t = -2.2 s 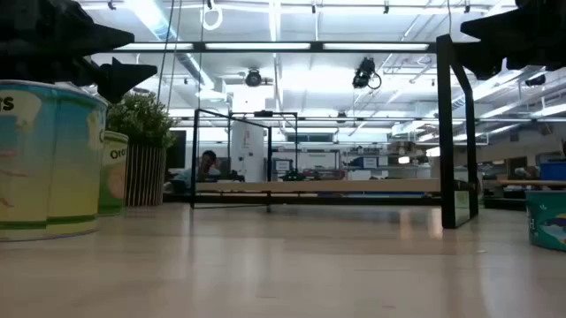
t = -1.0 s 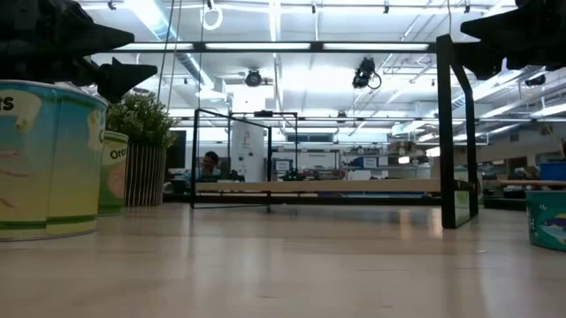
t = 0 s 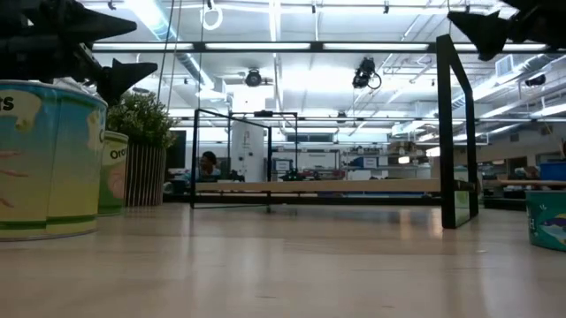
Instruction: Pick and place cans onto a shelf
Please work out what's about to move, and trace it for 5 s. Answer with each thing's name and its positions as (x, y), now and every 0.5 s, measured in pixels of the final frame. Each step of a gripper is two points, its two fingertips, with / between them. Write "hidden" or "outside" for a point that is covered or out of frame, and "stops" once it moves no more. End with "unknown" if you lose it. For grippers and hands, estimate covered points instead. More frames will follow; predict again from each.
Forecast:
robot's left gripper: (158, 67)/(137, 28) (158, 66)/(138, 30) (159, 74)/(145, 35) (158, 72)/(151, 41) (159, 70)/(147, 35) (159, 71)/(147, 35) (159, 71)/(148, 37) (160, 79)/(151, 49) (160, 76)/(149, 43) (160, 78)/(151, 46) (160, 82)/(152, 51)
robot's right gripper: outside/(445, 17) outside/(442, 27) (411, 32)/(411, 51) (375, 56)/(375, 71) (347, 35)/(348, 51) (360, 79)/(367, 87) (351, 88)/(359, 97) (312, 42)/(315, 60) (242, 1)/(244, 30) outside/(156, 44) (33, 23)/(75, 56)

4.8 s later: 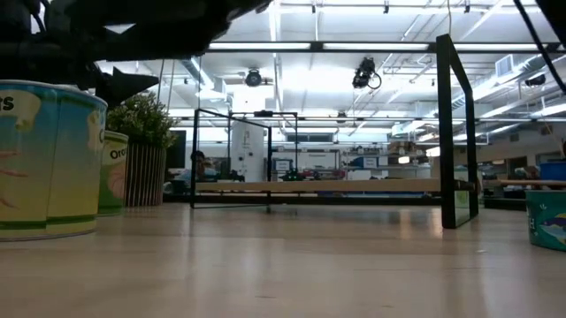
yellow and blue carrots can: (46, 160) (46, 160) (45, 168) (49, 182) (51, 185) (53, 186) (59, 187) (96, 169) (187, 128) (315, 109) (357, 126)
robot's left gripper: (160, 81)/(152, 51) (159, 86)/(152, 55) (160, 86)/(152, 55) (160, 87)/(150, 56) (159, 88)/(150, 57) (159, 91)/(150, 60) (159, 91)/(150, 59) (159, 91)/(150, 59) (159, 92)/(150, 61) stops
robot's right gripper: (70, 16)/(102, 54) (36, 65)/(71, 83) (39, 105)/(68, 122) (50, 110)/(82, 121) outside/(79, 93) outside/(87, 137) (45, 199)/(115, 186) (87, 207)/(128, 195) (226, 115)/(234, 111) (351, 102)/(345, 104) (378, 117)/(370, 127)

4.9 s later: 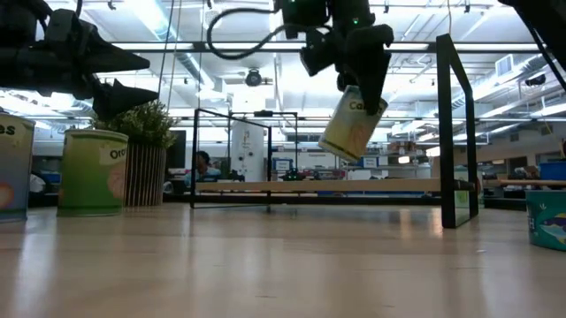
yellow and blue carrots can: (353, 124) (372, 135) (369, 142) (358, 144) (357, 144) (351, 146) (347, 148) (347, 148) (325, 151) (319, 152) (308, 153)
robot's right gripper: (374, 115)/(366, 124) (395, 125)/(387, 138) (399, 131)/(390, 142) (399, 130)/(388, 139) (394, 125)/(374, 121) (350, 123)/(339, 112) (356, 111)/(338, 99) (368, 130)/(351, 110) (315, 131)/(312, 110) (340, 126)/(326, 107) (322, 140)/(312, 118)

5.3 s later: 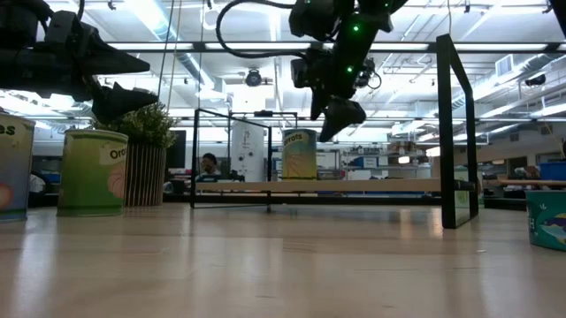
yellow and blue carrots can: (299, 155) (297, 155) (289, 156) (286, 156) (283, 156) (281, 156) stops
robot's left gripper: (158, 100)/(150, 69) (158, 99)/(150, 69) (158, 99)/(150, 69) (158, 99)/(150, 69) (158, 99)/(150, 69) (158, 100)/(150, 69) (158, 100)/(150, 69) (158, 100)/(150, 69) (158, 100)/(150, 70) (159, 73)/(138, 39) (156, 48)/(144, 9)
robot's right gripper: (322, 141)/(313, 120) (307, 145)/(299, 123) (311, 146)/(303, 123) (305, 143)/(301, 121) (306, 140)/(303, 116) (298, 142)/(296, 121) (293, 140)/(292, 120) (277, 126)/(277, 106) (253, 92)/(255, 91) (246, 65)/(248, 71) (234, 79)/(241, 78)

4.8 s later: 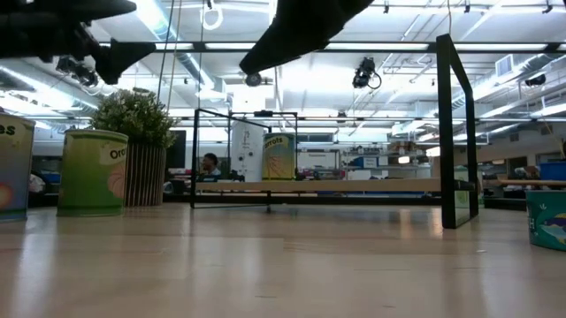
green oranges can: (93, 173) (93, 173) (93, 173) (93, 173) (93, 173) (93, 173) (95, 173) (120, 163) (178, 137) (230, 124) (250, 135)
robot's left gripper: (157, 47)/(139, 8) (126, 87)/(118, 42) (109, 87)/(101, 60) (66, 117)/(51, 104) (65, 121)/(66, 111) (59, 140)/(67, 133) (79, 159)/(89, 161) (91, 177)/(100, 181) (150, 156)/(167, 148) (242, 135)/(262, 125) (255, 146)/(269, 142)
robot's right gripper: (242, 72)/(245, 73) (244, 92)/(247, 87) (255, 105)/(253, 97) (254, 102)/(252, 95) (254, 101)/(251, 94) (254, 97)/(250, 90) (264, 91)/(259, 81) (306, 78)/(299, 66) (328, 64)/(320, 55) (358, 78)/(348, 68) (364, 66)/(353, 62)

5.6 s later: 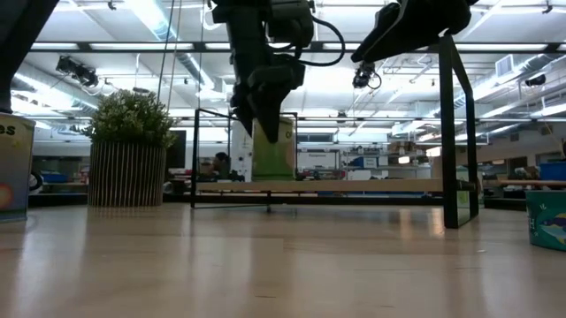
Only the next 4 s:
robot's left gripper: (261, 145)/(275, 143) (244, 132)/(248, 145) (249, 113)/(245, 134) (245, 87)/(245, 101) (230, 104)/(244, 111) (216, 115)/(239, 126) (217, 130)/(243, 141) (220, 130)/(244, 141) (212, 129)/(234, 144)
robot's right gripper: (364, 61)/(352, 60) (363, 59)/(351, 59) (356, 62)/(345, 62) (324, 102)/(318, 93) (320, 84)/(311, 83) (305, 96)/(301, 98) (295, 143)/(295, 136) (286, 139)/(286, 133) (294, 135)/(293, 130)

